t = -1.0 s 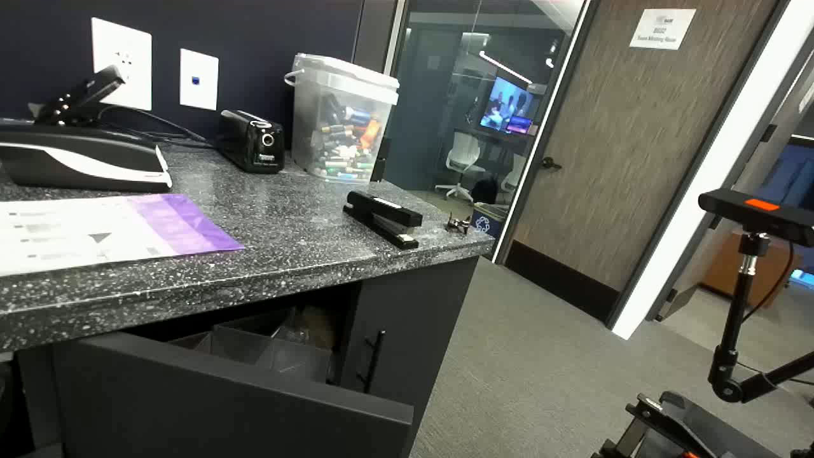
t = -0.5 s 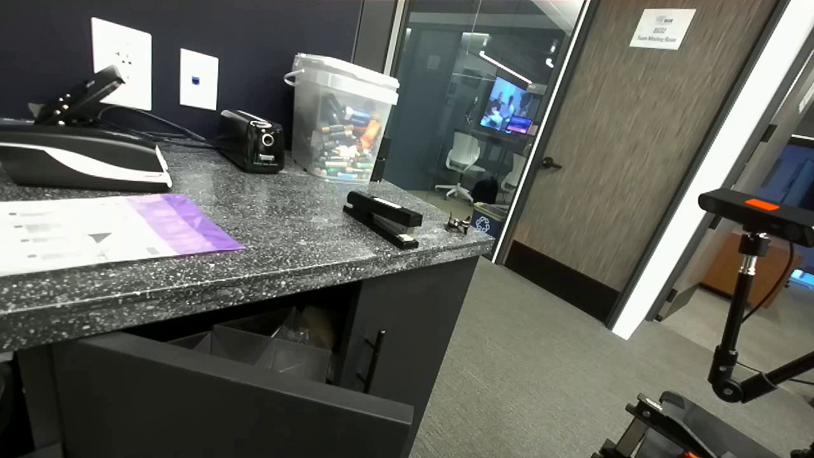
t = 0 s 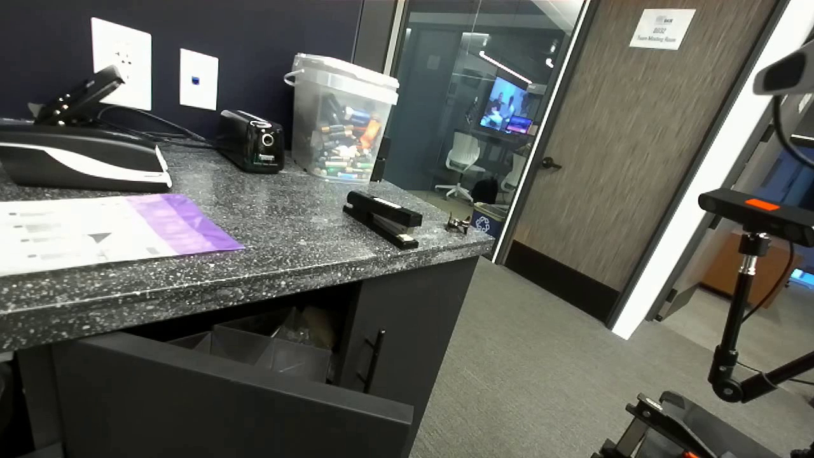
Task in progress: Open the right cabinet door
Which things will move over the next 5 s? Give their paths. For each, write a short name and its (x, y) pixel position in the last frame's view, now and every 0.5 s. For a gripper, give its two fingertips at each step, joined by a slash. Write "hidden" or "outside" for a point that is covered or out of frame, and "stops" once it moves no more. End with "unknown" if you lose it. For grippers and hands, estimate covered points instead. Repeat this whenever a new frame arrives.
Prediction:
dark gray cabinet door panel: (226, 425) (226, 425) (226, 425) (226, 425) (226, 425) (226, 425) (226, 425) (226, 425) (221, 430) (193, 438) (125, 440)
gripper: outside (666, 305)/(642, 336) (535, 327)/(500, 349) (446, 363)/(409, 385) (421, 370)/(382, 392) (404, 369)/(362, 393) (414, 360)/(373, 385) (410, 352)/(370, 374) (384, 361)/(361, 371) (369, 367)/(363, 370) (389, 386)/(384, 390)

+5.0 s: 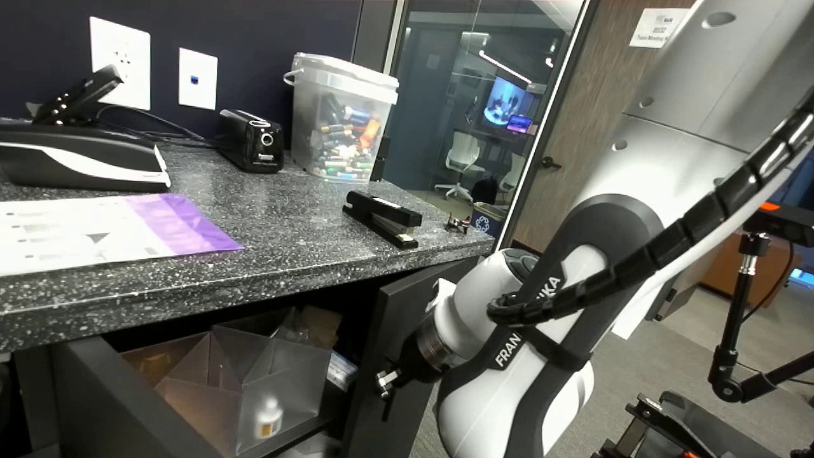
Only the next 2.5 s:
dark cabinet door with black bar handle: (401, 377) (413, 379) (421, 380) stops
dark gray cabinet door panel: (125, 440) (74, 436) (59, 435) (66, 435) stops
gripper: (389, 386)/(384, 390) (415, 402)/(410, 406) (423, 405)/(418, 409) outside outside (486, 439)/outside

